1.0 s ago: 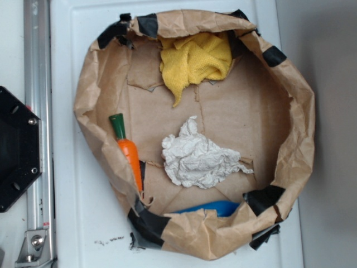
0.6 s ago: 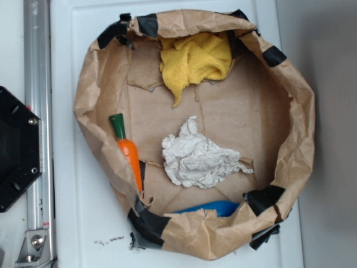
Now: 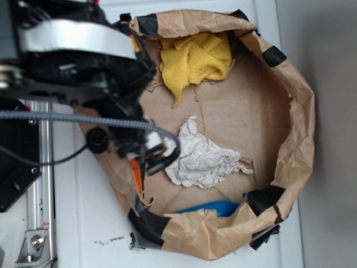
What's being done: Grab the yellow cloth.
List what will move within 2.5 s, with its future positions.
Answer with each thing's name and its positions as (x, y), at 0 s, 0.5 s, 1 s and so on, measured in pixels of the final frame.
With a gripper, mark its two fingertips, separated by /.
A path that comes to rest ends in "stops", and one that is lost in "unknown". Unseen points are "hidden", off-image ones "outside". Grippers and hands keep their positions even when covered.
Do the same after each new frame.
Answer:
yellow cloth: (194, 61) (194, 61) (194, 61) hidden (166, 59) (146, 84)
black robot gripper: (152, 71)/(100, 103) (188, 64)/(146, 96) (222, 42)/(181, 70) (195, 50)/(184, 59) (173, 48)/(162, 57) (147, 70)/(134, 78)

